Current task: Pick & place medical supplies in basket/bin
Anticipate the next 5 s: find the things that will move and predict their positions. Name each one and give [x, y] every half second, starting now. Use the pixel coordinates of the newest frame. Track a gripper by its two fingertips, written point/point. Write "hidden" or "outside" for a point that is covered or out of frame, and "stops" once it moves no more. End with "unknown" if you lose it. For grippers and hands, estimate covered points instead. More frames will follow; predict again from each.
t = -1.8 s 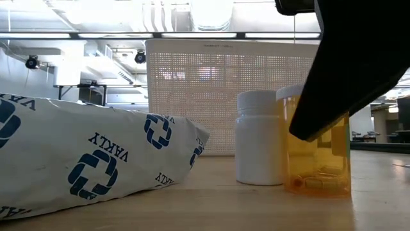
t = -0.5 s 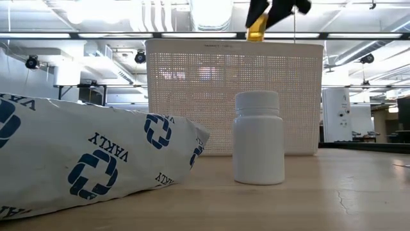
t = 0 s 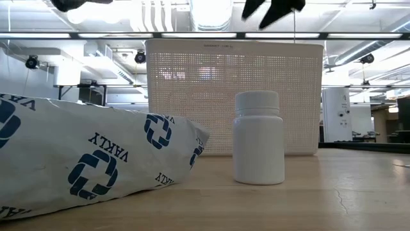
white pill bottle: [258, 138] [258, 138] [258, 138] [258, 138] [259, 138] [262, 138] [275, 93] hidden hidden hidden hidden
robot's left gripper: outside [152, 8]/outside [247, 40]/[239, 6] [266, 85]/[267, 68] [269, 100]/[274, 89] [272, 104]/[276, 97] [275, 89]/[279, 82] outside [209, 40]/[215, 39] outside [95, 37]/[90, 16]
robot's right gripper: [244, 19]/[259, 28] outside/[300, 4] outside/[352, 5] outside/[362, 7] outside/[360, 9] outside/[355, 9] outside/[355, 9] outside outside outside outside

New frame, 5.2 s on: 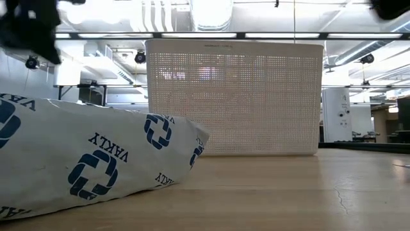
white Vakly packet with blue logos: [95, 153] [95, 153] [93, 154] [134, 152] [196, 149] [229, 125] [253, 109] [267, 100] [266, 87] hidden hidden
robot's left gripper: [57, 52]/[57, 16] outside outside [138, 146]/[154, 96] [157, 174]/[180, 125] [162, 175]/[182, 130] [171, 166]/[191, 121] [178, 158]/[199, 114] [130, 35]/outside outside outside
robot's right gripper: outside [276, 21]/[316, 78] [284, 48]/[328, 100] [242, 94]/[290, 153] [248, 127]/[294, 179] [201, 86]/[238, 139] [216, 88]/[249, 135] [213, 83]/[236, 121] [200, 8]/[213, 39] [243, 27]/[253, 37] [260, 66]/[278, 73]

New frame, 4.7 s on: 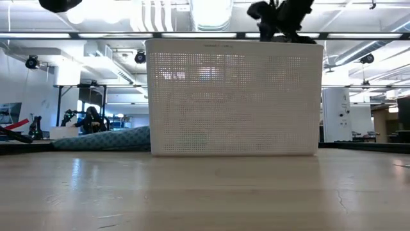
red Tylenol box: hidden hidden hidden hidden hidden [392, 166] [364, 167] [343, 169] [340, 169] [322, 169] [301, 169]
robot's left gripper: outside outside outside outside outside [76, 45]/[79, 1] [71, 81]/[79, 38] [107, 108]/[122, 68] [227, 119]/[252, 74] [232, 170]/[262, 135] [233, 167]/[264, 131]
robot's right gripper: [257, 57]/[269, 64] [259, 57]/[279, 65] [319, 2]/[336, 26] outside outside outside [314, 63]/[344, 122] [333, 104]/[372, 145] [340, 132]/[374, 172] [316, 120]/[345, 169] [278, 95]/[306, 147]

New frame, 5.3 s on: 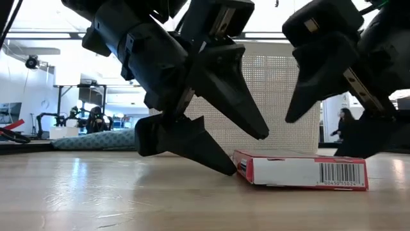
red Tylenol box: [300, 169] [295, 169] [275, 148] [273, 149] [287, 168] [287, 167] [287, 167] [281, 152] [268, 133] [256, 127] [251, 129]
robot's left gripper: [238, 162]/[269, 130] [236, 167]/[266, 137] [233, 167]/[262, 138] [228, 162]/[257, 130] [224, 161]/[252, 130] [229, 156]/[258, 123] [227, 170]/[260, 137] [223, 174]/[256, 142] stops
robot's right gripper: [289, 125]/[328, 168] [264, 145]/[308, 184] [241, 83]/[274, 131] [219, 31]/[245, 92] [253, 63]/[280, 112] [281, 117]/[313, 152] [272, 130]/[303, 167] [264, 96]/[290, 144] [235, 25]/[257, 92] [227, 3]/[244, 77] [230, 1]/[247, 76]

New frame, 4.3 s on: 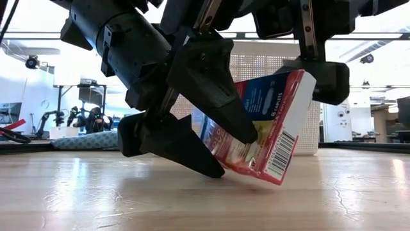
red Tylenol box: [258, 126] [253, 128] [248, 130] [243, 132] [243, 132] [247, 133] [250, 133] [233, 79] [216, 11] [241, 19] hidden
robot's left gripper: [223, 175]/[255, 144] [222, 175]/[255, 144] [221, 176]/[254, 145] [222, 175]/[254, 144] [221, 176]/[253, 146] [217, 179]/[247, 151] [214, 182]/[243, 155] [163, 143]/[183, 132] [93, 112]/[111, 98] [85, 107]/[103, 89] [91, 100]/[109, 81]
robot's right gripper: [235, 26]/[256, 92] outside/[243, 71] [289, 56]/[301, 114] [254, 50]/[267, 96] [241, 82]/[256, 114] [252, 102]/[261, 119] [264, 129]/[271, 136] [263, 130]/[263, 130] outside [250, 35]/[250, 35] [250, 69]/[255, 72]

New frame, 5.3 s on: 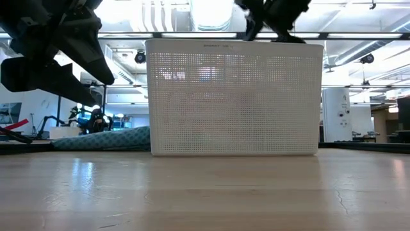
robot's left gripper: [94, 98]/[111, 78] [104, 88]/[117, 66] [115, 30]/outside outside outside outside [89, 22]/outside [84, 1]/outside [89, 9]/outside [94, 27]/outside [106, 38]/[98, 19]
robot's right gripper: [241, 57]/[254, 66] outside/[242, 5] outside outside outside outside outside outside outside/[356, 15] outside/[355, 19] [368, 23]/[343, 51]

